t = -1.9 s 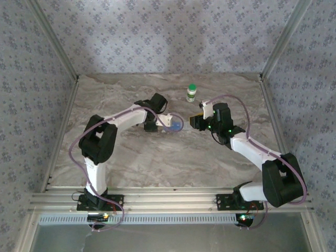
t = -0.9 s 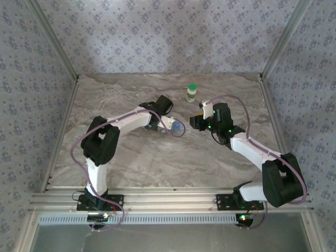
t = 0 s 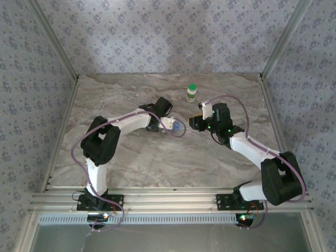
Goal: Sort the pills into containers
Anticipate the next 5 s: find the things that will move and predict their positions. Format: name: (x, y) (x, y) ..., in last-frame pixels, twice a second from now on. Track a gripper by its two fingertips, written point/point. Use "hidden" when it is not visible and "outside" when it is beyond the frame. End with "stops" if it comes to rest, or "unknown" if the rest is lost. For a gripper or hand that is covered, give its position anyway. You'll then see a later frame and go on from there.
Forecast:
clear pill bottle with gold cap: hidden hidden hidden hidden (158, 124) (163, 117) (166, 116) stops
robot's left gripper: (154, 118)/(153, 127) (152, 120)/(152, 128) (151, 121)/(153, 130) (149, 122)/(152, 130) (149, 122)/(154, 130) (161, 113)/(166, 121) (168, 114)/(172, 123) (168, 113)/(172, 123) (168, 113)/(172, 122) (168, 113)/(172, 123) (170, 115)/(174, 124)
robot's right gripper: (189, 119)/(195, 117) (189, 120)/(194, 118) (188, 121)/(193, 120) (188, 122)/(193, 120) (186, 122)/(191, 120) (179, 108)/(183, 103) (170, 118)/(171, 110) (169, 117)/(169, 109) (168, 115)/(169, 107) (168, 111)/(170, 104) (170, 115)/(171, 107)

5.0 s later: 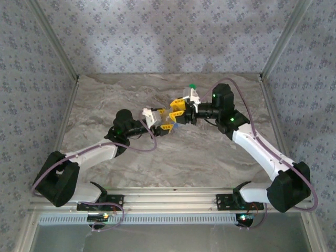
clear pill bottle with gold cap: (167, 116) (167, 123) (166, 120) (164, 115) (163, 111) (166, 113) (172, 119) (163, 117) (163, 120) (164, 123) (166, 125)
robot's left gripper: (170, 115)/(173, 124) (171, 120)/(173, 130) (169, 120)/(172, 129) (162, 113)/(168, 121) (161, 110)/(167, 118) (165, 112)/(171, 120) (171, 115)/(176, 125) (162, 113)/(166, 123) (163, 118)/(165, 128) (164, 121)/(166, 130) (163, 123)/(166, 133)
robot's right gripper: (170, 114)/(171, 107) (169, 123)/(168, 116) (168, 123)/(167, 116) (163, 109)/(168, 108) (165, 103)/(169, 105) (166, 101)/(172, 103) (175, 90)/(182, 93) (181, 99)/(183, 88) (174, 123)/(169, 111) (171, 124)/(167, 116) (169, 125)/(169, 120)

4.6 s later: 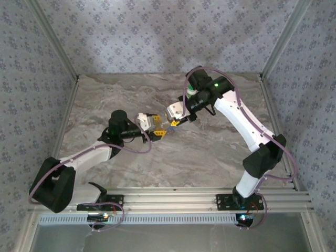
clear pill bottle with gold cap: (164, 123) (167, 125) (170, 127) (170, 127) (170, 128) (169, 129) (169, 127) (169, 125) (169, 124) (170, 126) (170, 127)
robot's left gripper: (164, 121)/(166, 131) (163, 123)/(165, 132) (161, 120)/(165, 130) (168, 124)/(171, 134) (169, 125)/(171, 135) (169, 126)/(171, 136) (168, 126)/(170, 137) (167, 123)/(169, 133) (167, 120)/(171, 130) (169, 123)/(171, 133) (169, 125)/(172, 135)
robot's right gripper: (171, 123)/(168, 118) (168, 124)/(169, 120) (165, 117)/(170, 118) (178, 96)/(185, 93) (179, 132)/(176, 118) (175, 134)/(171, 125) (173, 132)/(171, 124) (169, 125)/(171, 120) (170, 108)/(176, 106) (181, 124)/(182, 109) (178, 132)/(174, 119)

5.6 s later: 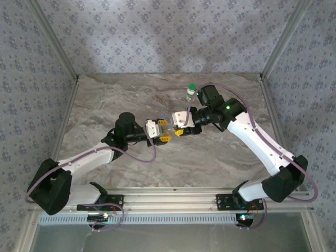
clear pill bottle with gold cap: (170, 128) (169, 127) (170, 127) (170, 126) (175, 123) hidden (208, 98) stops
robot's left gripper: (170, 126)/(171, 136) (168, 123)/(171, 133) (169, 124)/(171, 134) (168, 124)/(171, 134) (166, 116)/(173, 136) (136, 101)/(154, 110) (118, 106)/(135, 103) (124, 109)/(140, 107) (126, 107)/(142, 105) (138, 108)/(150, 105) (146, 110)/(154, 107)
robot's right gripper: (176, 132)/(174, 125) (173, 132)/(175, 123) (170, 129)/(172, 119) (170, 129)/(172, 123) (174, 125)/(176, 119) (206, 97)/(212, 93) (209, 92)/(214, 89) (206, 95)/(212, 91) (207, 94)/(216, 91) (190, 109)/(199, 108) (184, 119)/(192, 118)

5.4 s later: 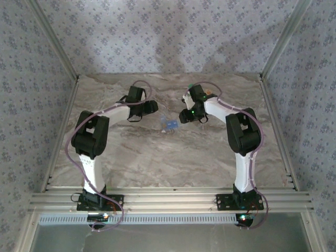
robot's left gripper: (148, 111)/(156, 108) (151, 113)/(158, 111) (154, 115)/(160, 113) (157, 115)/(161, 114) (163, 117)/(166, 115) (167, 120)/(170, 119) (165, 123)/(165, 123) (167, 125)/(167, 125) (165, 124)/(165, 124) (165, 123)/(165, 123) (165, 126)/(165, 126)

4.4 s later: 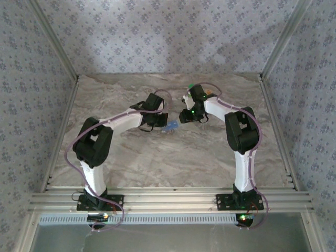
robot's left gripper: (165, 123)/(165, 123) (165, 126)/(165, 126) (164, 124)/(168, 124) (165, 115)/(171, 123) (166, 119)/(171, 128) (166, 122)/(171, 130) (167, 124)/(169, 128) (166, 121)/(169, 123) (159, 113)/(164, 114) (158, 113)/(164, 115) (146, 92)/(156, 96)
robot's right gripper: (182, 121)/(188, 120) (182, 121)/(188, 120) (182, 121)/(187, 120) (181, 121)/(186, 120) (181, 121)/(186, 120) (181, 121)/(186, 121) (181, 121)/(186, 120) (181, 120)/(185, 119) (180, 120)/(185, 119) (181, 120)/(186, 120) (184, 108)/(191, 107)

